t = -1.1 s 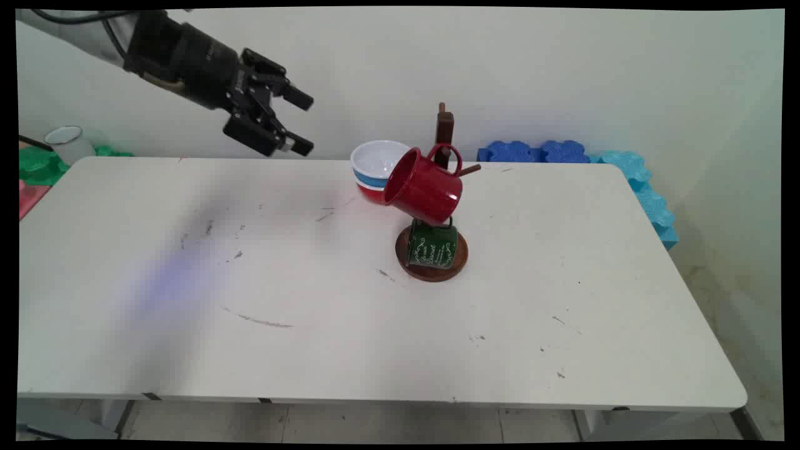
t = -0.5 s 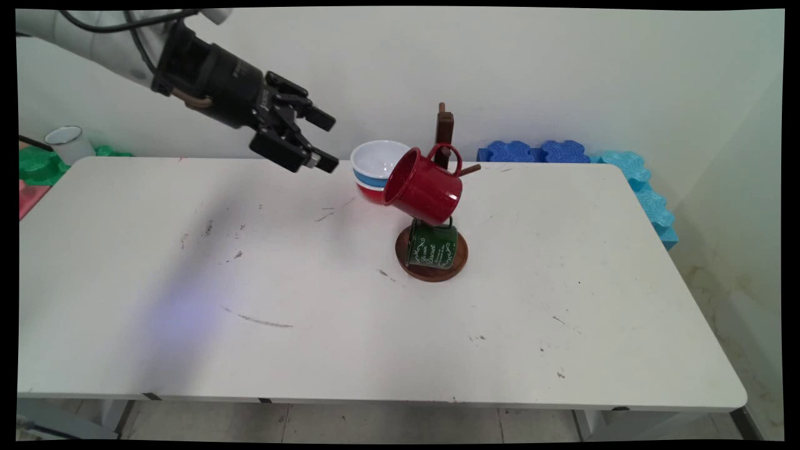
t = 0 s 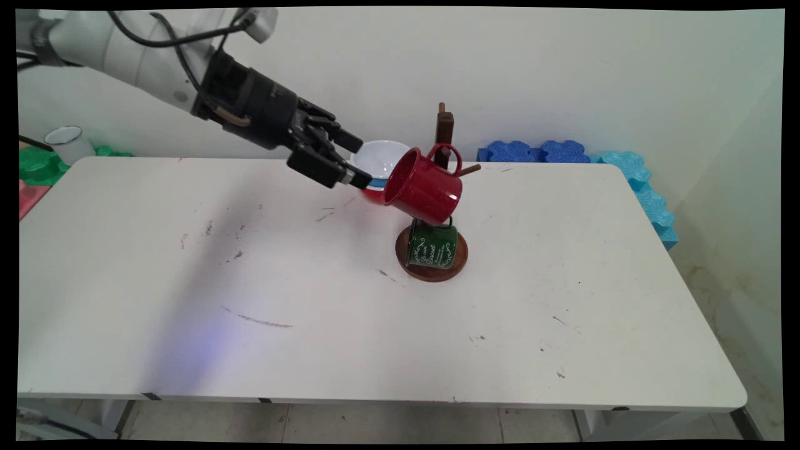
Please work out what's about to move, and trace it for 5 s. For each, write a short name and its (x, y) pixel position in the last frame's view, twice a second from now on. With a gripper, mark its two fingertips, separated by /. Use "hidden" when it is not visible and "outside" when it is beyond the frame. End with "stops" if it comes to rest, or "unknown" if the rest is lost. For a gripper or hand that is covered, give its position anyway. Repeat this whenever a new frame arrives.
red mug: (425, 185) (425, 185) (425, 185) (425, 185) (425, 185) (427, 180) (428, 177) (430, 180) (432, 183) (421, 187) (390, 190)
robot gripper: (369, 183)/(360, 146) (391, 194)/(380, 159) (410, 202)/(397, 171) (422, 206)/(408, 177) (427, 200)/(420, 188) (429, 194)/(425, 189) (429, 191)/(425, 186) (430, 195)/(426, 190) (429, 198)/(426, 193) (417, 202)/(414, 197) (382, 207)/(379, 201)

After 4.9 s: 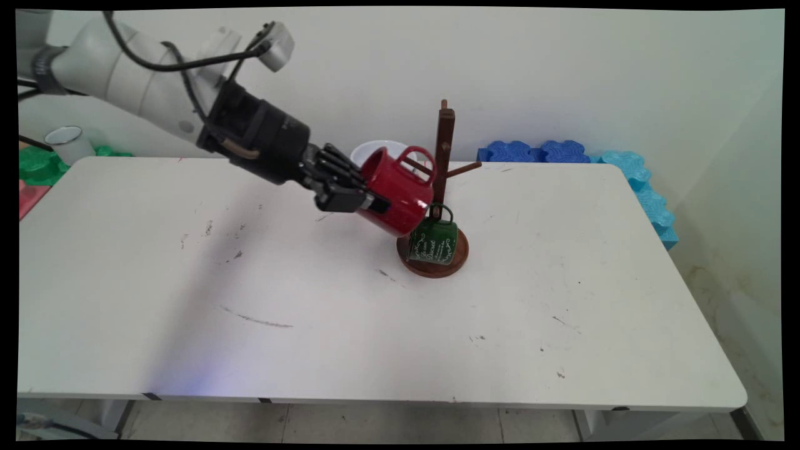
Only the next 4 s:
red mug: (395, 190) (354, 188) (325, 182) (315, 177) (316, 178) (321, 183) (326, 188) (330, 193) (334, 198)
robot gripper: (388, 207)/(385, 201) (344, 207)/(343, 200) (316, 201)/(315, 195) (306, 196)/(305, 191) (308, 197)/(308, 192) (312, 201)/(312, 196) (318, 206)/(317, 201) (322, 212)/(321, 207) (326, 216)/(325, 211)

